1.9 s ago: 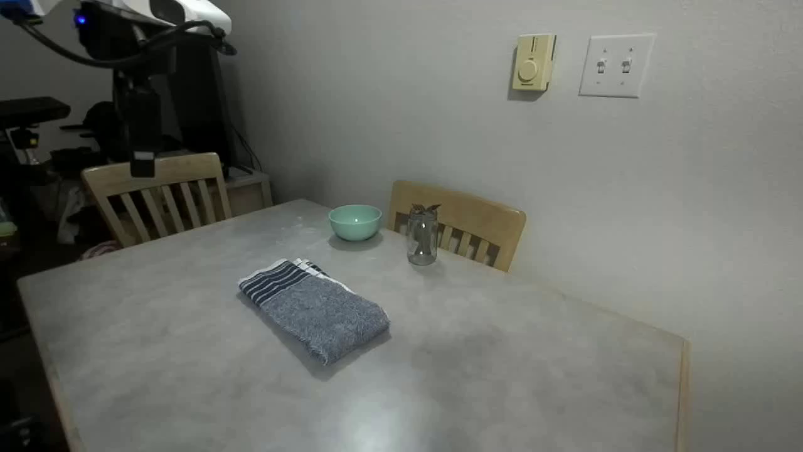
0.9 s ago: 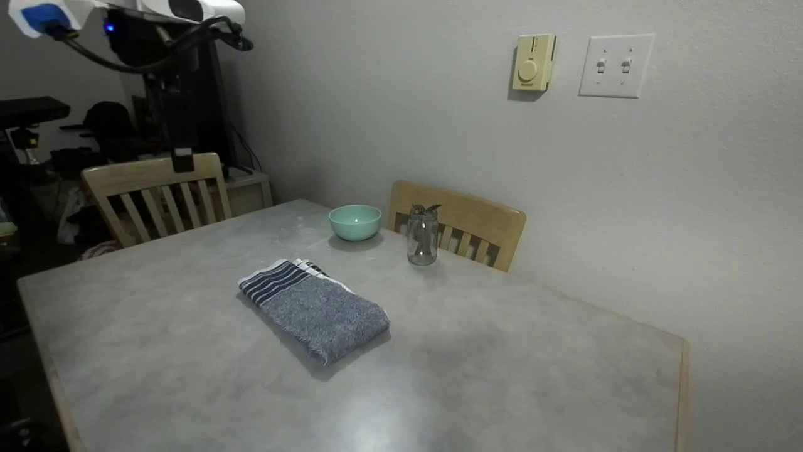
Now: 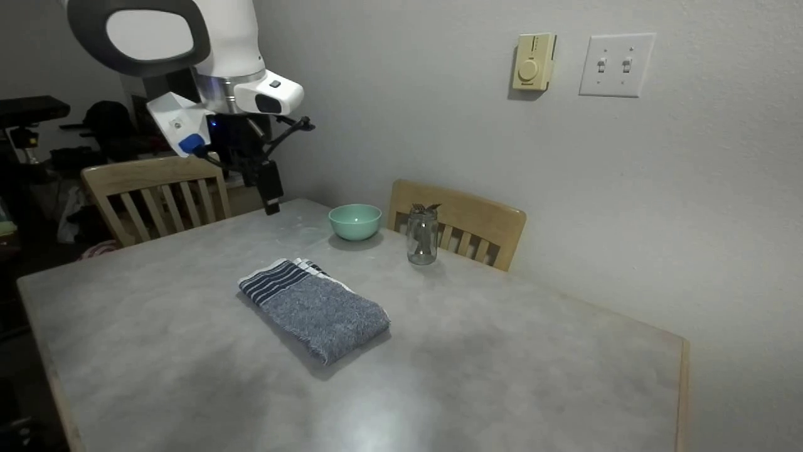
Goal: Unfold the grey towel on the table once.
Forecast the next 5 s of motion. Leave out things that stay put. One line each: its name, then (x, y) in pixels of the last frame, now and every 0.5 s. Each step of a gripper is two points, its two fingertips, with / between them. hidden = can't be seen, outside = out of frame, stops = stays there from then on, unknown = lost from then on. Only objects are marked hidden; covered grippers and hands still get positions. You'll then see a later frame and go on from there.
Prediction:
gripper: (274, 211)/(253, 187) (282, 225)/(260, 203) (286, 221)/(264, 202) (291, 203)/(267, 191) (296, 203)/(270, 191) (292, 222)/(270, 213) (286, 248)/(270, 240) (277, 248)/(269, 243) (277, 264)/(272, 260) (282, 264)/(278, 260) (274, 257)/(279, 255)

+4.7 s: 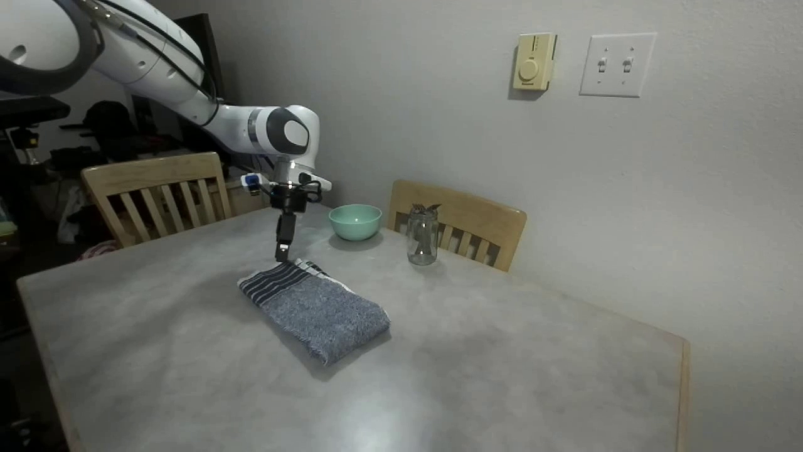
gripper: (282, 261)/(280, 258) (270, 257)/(277, 256) (280, 261)/(287, 261) (290, 261)/(297, 261) (293, 255)/(301, 255) (296, 259)/(303, 258) (297, 265)/(304, 264) (301, 261)/(308, 260) (287, 262)/(294, 263) (277, 261)/(286, 264) (277, 261)/(285, 265)

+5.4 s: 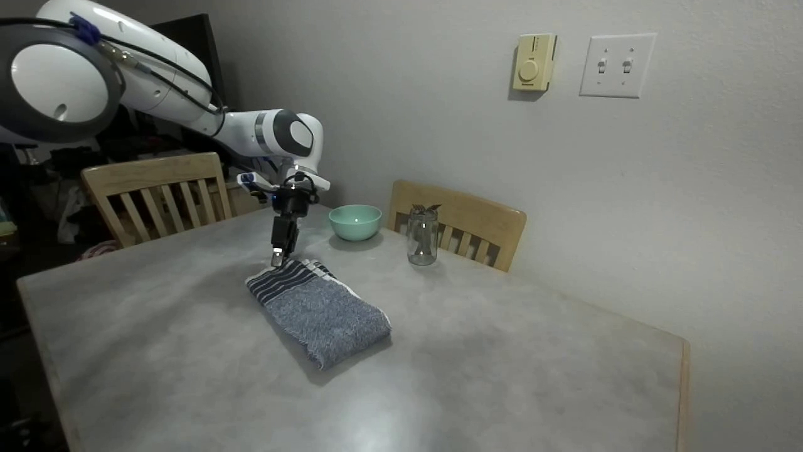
grey striped towel: (319, 311) (319, 311) (319, 311) (319, 311) (319, 311) (317, 307) (313, 302) (310, 296) (308, 286) (307, 280) (311, 277)
gripper: (278, 266)/(283, 268) (280, 261)/(280, 260) (280, 253)/(278, 250) (295, 261)/(289, 255) (294, 266)/(290, 261) (290, 270)/(289, 268) (287, 269)/(287, 269) (283, 257)/(283, 256) (284, 241)/(283, 240) (289, 230)/(288, 229) (301, 221)/(299, 221)

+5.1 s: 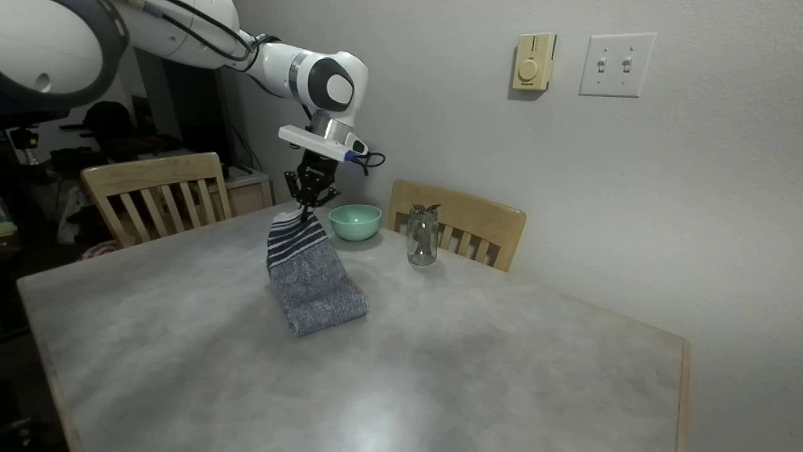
grey striped towel: (311, 276) (313, 274) (315, 274) (322, 289) (324, 307) (330, 326) (347, 357) stops
gripper: (303, 221)/(301, 220) (311, 218)/(308, 217) (319, 217)/(316, 216) (343, 254)/(340, 253) (358, 306)/(354, 305) (379, 323)/(366, 320) (424, 321)/(370, 312) (398, 305)/(334, 287) (333, 323)/(300, 293) (297, 349)/(286, 312) (294, 360)/(301, 324)

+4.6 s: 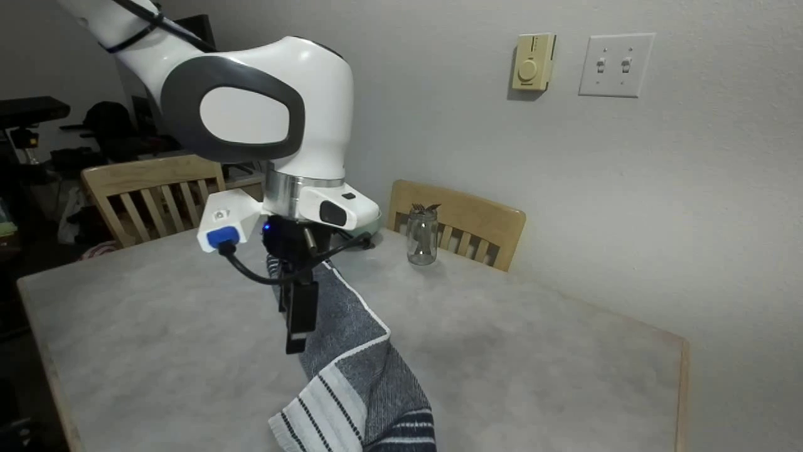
gripper: (298, 349)/(287, 312) (290, 371)/(303, 333) (237, 428)/(278, 383) (237, 441)/(279, 393) (235, 447)/(277, 399) outside/(281, 414) outside/(290, 414) outside/(288, 407) (257, 445)/(290, 395) (280, 451)/(313, 398) (295, 446)/(324, 400)

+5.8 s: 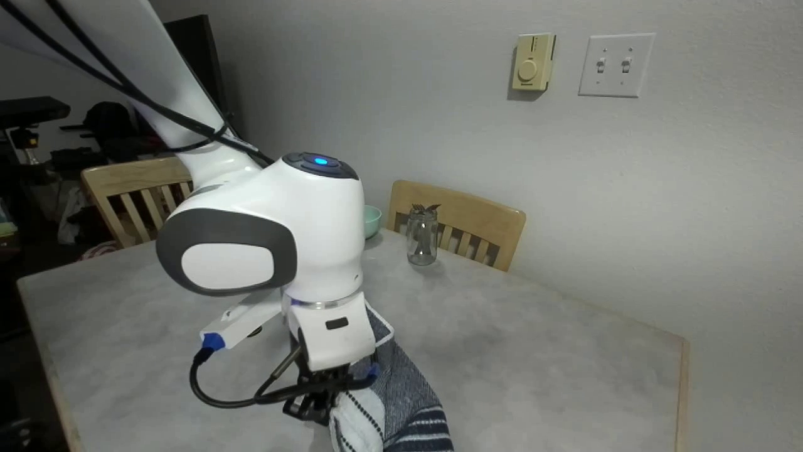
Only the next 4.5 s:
grey striped towel: (358, 362) (361, 362) (361, 362) (371, 364) (375, 366) stops
gripper: (324, 420)/(326, 417) (339, 447)/(342, 444) (374, 412)/(377, 409) (433, 417)/(436, 415) (465, 435)/(487, 412) (454, 422)/(499, 375) outside/(469, 425) outside outside outside

